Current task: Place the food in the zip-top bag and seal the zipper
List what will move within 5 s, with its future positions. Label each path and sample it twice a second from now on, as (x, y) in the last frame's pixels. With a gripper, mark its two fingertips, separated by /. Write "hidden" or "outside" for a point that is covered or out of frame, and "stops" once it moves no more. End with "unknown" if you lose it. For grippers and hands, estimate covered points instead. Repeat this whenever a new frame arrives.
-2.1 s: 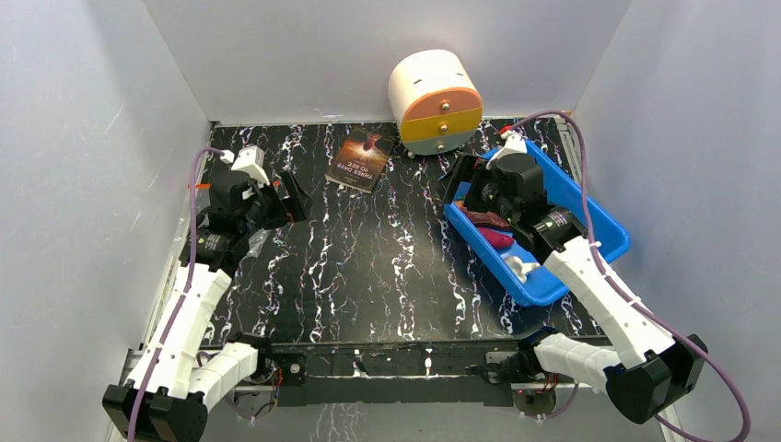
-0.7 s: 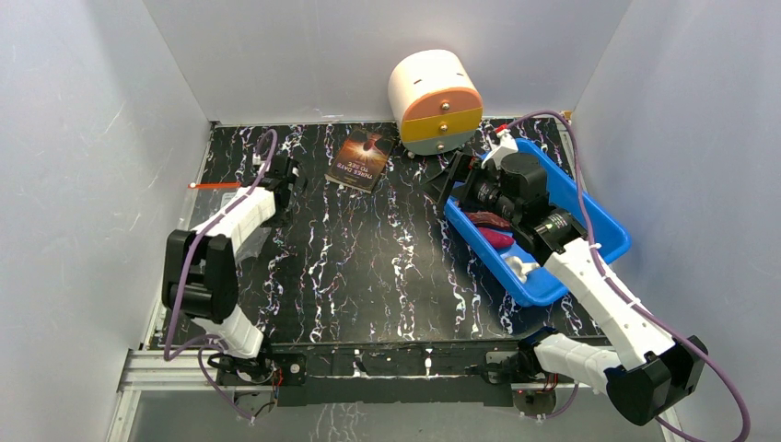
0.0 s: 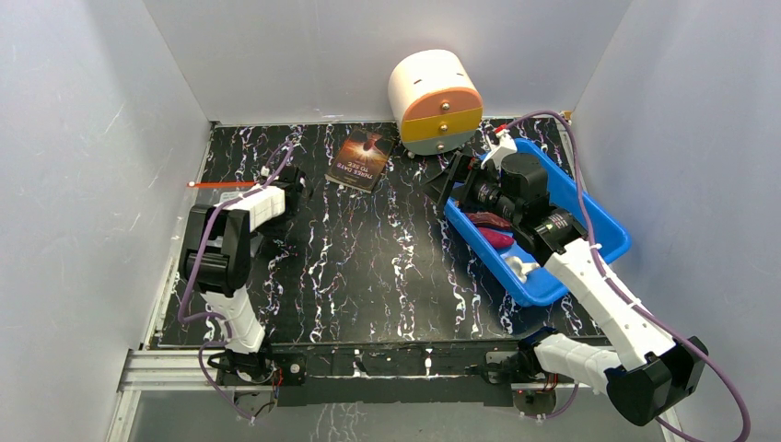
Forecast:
clear zip-top bag with orange zipper: (234, 221) (245, 221) (303, 206) (335, 220) (339, 229) (345, 229) (363, 213) (386, 194) (387, 214) (388, 219) (399, 231)
robot's left gripper: (250, 238)/(262, 239) (273, 236)/(273, 236) (316, 220)/(316, 220) (340, 238)/(340, 238) (343, 247)/(343, 247) (345, 249)/(345, 249) (330, 222)/(345, 219) (340, 209)/(351, 197) (344, 232)/(353, 220) (350, 227)/(358, 213) (358, 223)/(358, 223)
robot's right gripper: (420, 189)/(447, 192) (420, 190)/(446, 193) (405, 194)/(426, 196) (390, 171)/(410, 185) (382, 184)/(400, 199) (381, 193)/(381, 193) (386, 163)/(386, 163) (381, 222)/(381, 222) (385, 230)/(385, 230) (385, 243)/(385, 243) (383, 250)/(390, 245)

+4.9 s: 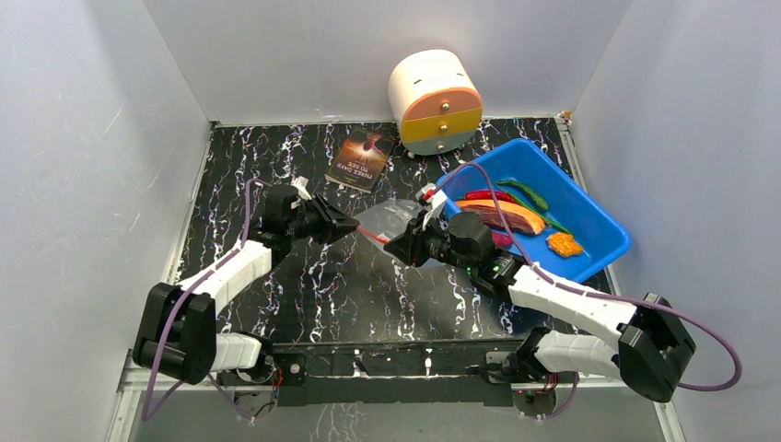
clear zip-top bag with orange zipper: (399, 230) (398, 236) (398, 237) (395, 239) (393, 240) (393, 238) (395, 224) (395, 224) (393, 227) (385, 226) (369, 221)
robot's left gripper: (356, 226)/(358, 223) (361, 221)/(361, 221) (361, 220)/(361, 220) (360, 222)/(360, 222) (360, 224)/(360, 224) (356, 225)/(359, 223) (353, 226)/(362, 219) (356, 227)/(361, 224) (358, 226)/(362, 223) (355, 223)/(355, 223) (311, 201)/(311, 201)
robot's right gripper: (385, 247)/(387, 245) (372, 227)/(382, 224) (371, 251)/(381, 250) (373, 256)/(379, 255) (370, 263)/(376, 260) (375, 257)/(375, 257) (367, 241)/(367, 241) (366, 242)/(366, 242) (362, 246)/(362, 246) (366, 243)/(366, 243) (382, 224)/(382, 224)

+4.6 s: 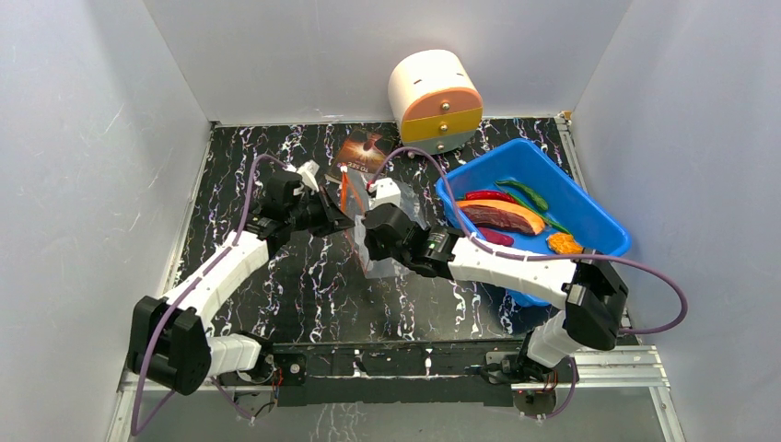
clear zip-top bag with orange zipper: (383, 226) (365, 220) (347, 213) (330, 208) (331, 211) (332, 216) (333, 220) (334, 225) (335, 229) (336, 234) (337, 236)
robot's left gripper: (353, 222)/(353, 222) (309, 201)/(309, 201) (314, 205)/(314, 205) (317, 209)/(317, 209) (288, 204)/(288, 204) (303, 214)/(303, 214) (305, 216)/(305, 216) (313, 224)/(313, 224) stops
robot's right gripper: (366, 242)/(366, 242) (380, 224)/(380, 224) (346, 231)/(358, 229) (322, 210)/(337, 207) (365, 215)/(368, 215) (345, 229)/(359, 226) (348, 211)/(368, 204) (423, 162)/(447, 166) (490, 158)/(510, 170) (511, 172)/(526, 171) (523, 186)/(534, 182)

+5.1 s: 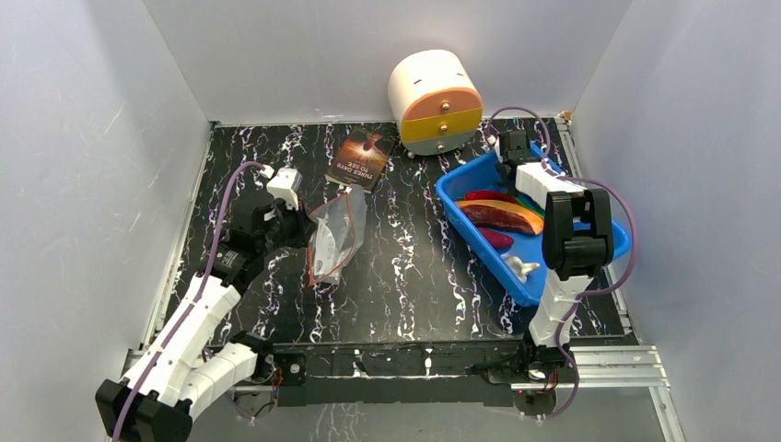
clear zip-top bag with orange zipper: (337, 236) (336, 235) (336, 234) (335, 234) (334, 234) (334, 234) (334, 234) (333, 230) (330, 224) (321, 198) (325, 200)
green pepper: (527, 193) (527, 193) (527, 193) (527, 193) (526, 193) (530, 194) (532, 195) (509, 172) (477, 147) (385, 171) (343, 197)
robot's left gripper: (316, 223)/(316, 223) (315, 223)/(315, 223) (314, 223)/(314, 223) (313, 222)/(313, 222) (313, 222)/(313, 222) (313, 222)/(313, 222) (313, 222)/(313, 222) (312, 222)/(312, 222) (313, 211)/(313, 211) (307, 188)/(307, 188) (315, 197)/(315, 197)
robot's right gripper: (524, 190)/(533, 186) (524, 189)/(531, 185) (527, 185)/(527, 185) (523, 183)/(528, 180) (521, 193)/(530, 189) (529, 196)/(535, 193) (533, 197)/(535, 196) (527, 179)/(529, 178) (467, 149)/(469, 148) (368, 187)/(371, 186) (339, 210)/(341, 210)

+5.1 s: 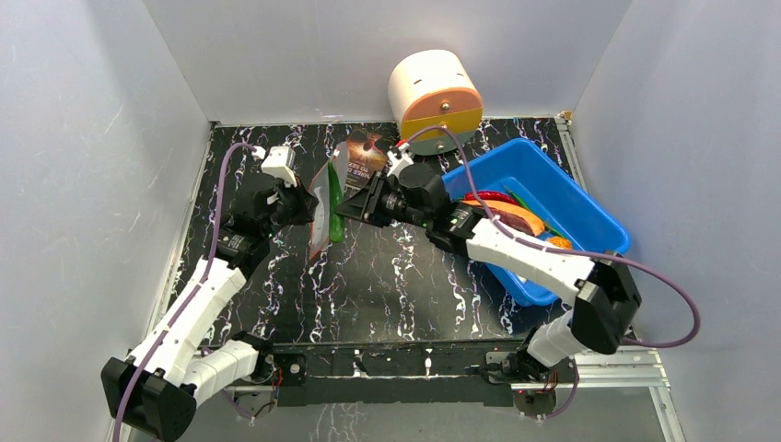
clear zip-top bag with orange zipper: (327, 203) (328, 206) (329, 210) (330, 213) (331, 217) (332, 220) (334, 223) (335, 229) (331, 234) (321, 232) (320, 232)
green pepper: (336, 203) (336, 205) (337, 208) (337, 210) (338, 213) (338, 215) (339, 218) (340, 223) (332, 230) (315, 227) (313, 227)
robot's left gripper: (316, 198)/(316, 198) (322, 203)/(322, 203) (328, 206)/(328, 206) (324, 209)/(324, 209) (320, 196)/(320, 196) (326, 197)/(326, 197) (313, 194)/(313, 194) (319, 205)/(319, 205) (323, 225)/(323, 225) stops
robot's right gripper: (337, 212)/(339, 213) (339, 228)/(340, 229) (329, 212)/(332, 214) (326, 218)/(340, 221) (358, 185)/(376, 178) (351, 214)/(363, 212) (362, 194)/(381, 183) (450, 134)/(471, 124) (504, 169)/(527, 158) (515, 218)/(537, 206) (515, 226)/(536, 215)

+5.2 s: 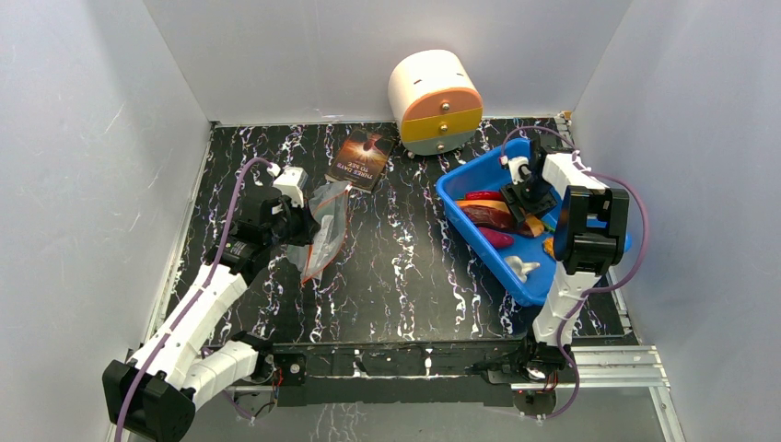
brown and orange meat slab: (500, 216) (499, 216) (501, 209) (507, 194) (516, 182) (516, 174) (511, 174) (501, 191) (496, 195) stops
robot's left gripper: (319, 225)/(319, 225) (318, 224)/(318, 224) (318, 223)/(318, 223) (317, 222)/(317, 222) (320, 213)/(320, 213) (322, 212)/(322, 212) (329, 208)/(329, 208) (328, 207)/(328, 207) (328, 208)/(328, 208) (327, 214)/(327, 214) (324, 215)/(324, 215)
robot's right gripper: (515, 226)/(531, 219) (526, 219)/(526, 219) (530, 208)/(530, 207) (537, 185)/(537, 185) (544, 165)/(545, 165) (537, 155)/(537, 155) (529, 148)/(529, 148) (521, 151)/(521, 151) (512, 151)/(527, 146) (499, 162)/(520, 182) (505, 171)/(516, 201)

